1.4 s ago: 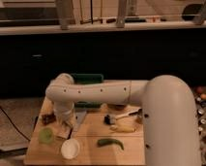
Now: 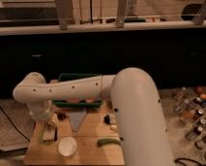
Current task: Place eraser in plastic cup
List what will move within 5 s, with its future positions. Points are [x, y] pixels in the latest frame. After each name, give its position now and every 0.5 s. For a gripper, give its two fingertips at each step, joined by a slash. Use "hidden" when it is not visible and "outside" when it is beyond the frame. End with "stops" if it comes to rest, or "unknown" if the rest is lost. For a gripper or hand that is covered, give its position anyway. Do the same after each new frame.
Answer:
wooden eraser with black felt: [50, 133] [46, 134] [43, 134] [42, 134] [41, 133] [41, 133] stops
robot's right gripper: [49, 131]/[47, 131] [45, 133]/[43, 133] [40, 134]/[38, 135] [40, 133]/[36, 135] [48, 130]/[29, 137] [52, 129]/[26, 137] [54, 129]/[28, 137] [54, 128]/[28, 135] stops

